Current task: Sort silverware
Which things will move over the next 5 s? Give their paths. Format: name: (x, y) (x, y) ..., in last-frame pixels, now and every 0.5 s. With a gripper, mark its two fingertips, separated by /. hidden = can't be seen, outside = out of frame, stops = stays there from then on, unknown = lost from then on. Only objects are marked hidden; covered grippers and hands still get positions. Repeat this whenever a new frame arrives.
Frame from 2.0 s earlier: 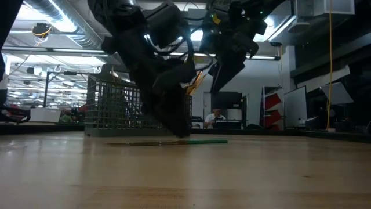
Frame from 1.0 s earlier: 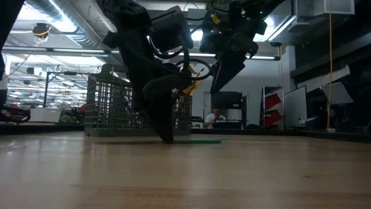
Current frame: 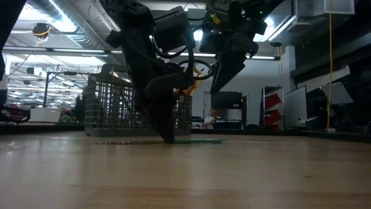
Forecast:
robot's left gripper: (162, 149)/(163, 149) (170, 147)/(171, 147) (181, 134)/(184, 133) (176, 138)/(178, 138) (168, 150)/(170, 151) (159, 154)/(159, 154) (164, 135)/(165, 134) (168, 131)/(169, 130) (159, 99)/(159, 99) (160, 115)/(160, 115) (143, 122)/(143, 122)
robot's right gripper: (214, 91)/(211, 94) (217, 92)/(214, 95) (222, 94)/(219, 97) (228, 96)/(225, 99) (227, 95)/(224, 99) (227, 95)/(224, 99) (228, 95)/(224, 99) (228, 96)/(225, 99) (218, 98)/(215, 102) (198, 92)/(194, 95) (175, 126)/(173, 126)

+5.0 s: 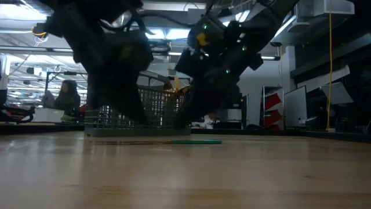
gold knife with green handle: (157, 142) (157, 142) (158, 142) (179, 142) (183, 142) (186, 143) stops
robot's left gripper: (143, 122)/(143, 122) (128, 112)/(128, 112) (125, 114)/(125, 114) (120, 117)/(120, 117) (133, 116)/(133, 116) (158, 102)/(158, 101) (158, 101)/(158, 101) (152, 106)/(152, 106) (149, 86)/(149, 86) (142, 86)/(142, 85) (147, 81)/(147, 80)
robot's right gripper: (175, 126)/(173, 126) (181, 150)/(180, 148) (190, 149)/(189, 148) (213, 155)/(212, 155) (214, 154)/(214, 154) (207, 143)/(207, 144) (204, 137)/(205, 140) (203, 139)/(203, 140) (202, 143)/(203, 143) (203, 146)/(204, 146) (203, 148)/(204, 147)

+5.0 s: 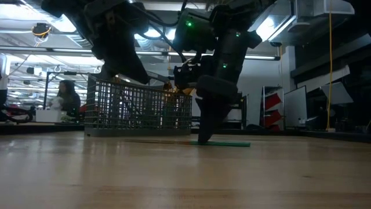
gold knife with green handle: (187, 143) (187, 143) (188, 141) (185, 138) (173, 130) (155, 110) (151, 89) (149, 68) (153, 50) (160, 49) (167, 54)
robot's left gripper: (147, 81)/(147, 80) (150, 78)/(150, 78) (149, 80)/(149, 77) (149, 80)/(148, 75) (114, 52)/(110, 46) (88, 23)/(85, 17) (71, 37)/(69, 33) (75, 18)/(73, 14) outside (115, 15)/(116, 13) (156, 27)/(158, 25)
robot's right gripper: (203, 148)/(204, 147) (202, 148)/(203, 147) (194, 142)/(195, 143) (195, 140)/(195, 141) (190, 135)/(191, 136) (167, 116)/(168, 118) (144, 80)/(146, 82) (147, 64)/(149, 66) (152, 49)/(153, 51) (163, 48)/(164, 49) (171, 55)/(172, 56)

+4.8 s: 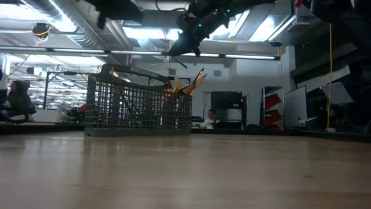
gold knife with green handle: (166, 53) (168, 55) (170, 58) (168, 68) (169, 75) (170, 82) (172, 90) (173, 95) stops
robot's left gripper: (141, 18)/(142, 16) (157, 35)/(159, 34) (144, 58)/(146, 57) (147, 58)/(148, 57) (152, 60)/(154, 59) (159, 57)/(160, 56) (159, 56)/(160, 55) (134, 38)/(135, 37) (114, 37)/(114, 35) (115, 29)/(114, 26) (110, 37)/(109, 33)
robot's right gripper: (170, 54)/(171, 55) (171, 55)/(172, 56) (172, 58)/(172, 59) (170, 67)/(170, 67) (169, 76)/(170, 76) (172, 82)/(173, 82) (176, 81)/(178, 82) (185, 55)/(187, 56) (212, 24)/(214, 27) (251, 22)/(251, 27) (286, 25)/(284, 33)

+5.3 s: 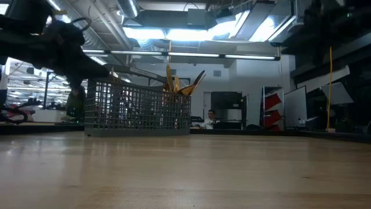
robot's left gripper: (108, 72)/(108, 70) (103, 88)/(103, 87) (100, 94)/(100, 94) (100, 93)/(100, 92) (102, 75)/(101, 73) (101, 59)/(100, 58) (99, 51)/(98, 50) stops
robot's right gripper: (281, 47)/(281, 54) (275, 71)/(276, 76) (281, 94)/(283, 98) (283, 97)/(285, 101) (285, 71)/(285, 76) (287, 62)/(287, 68) stops

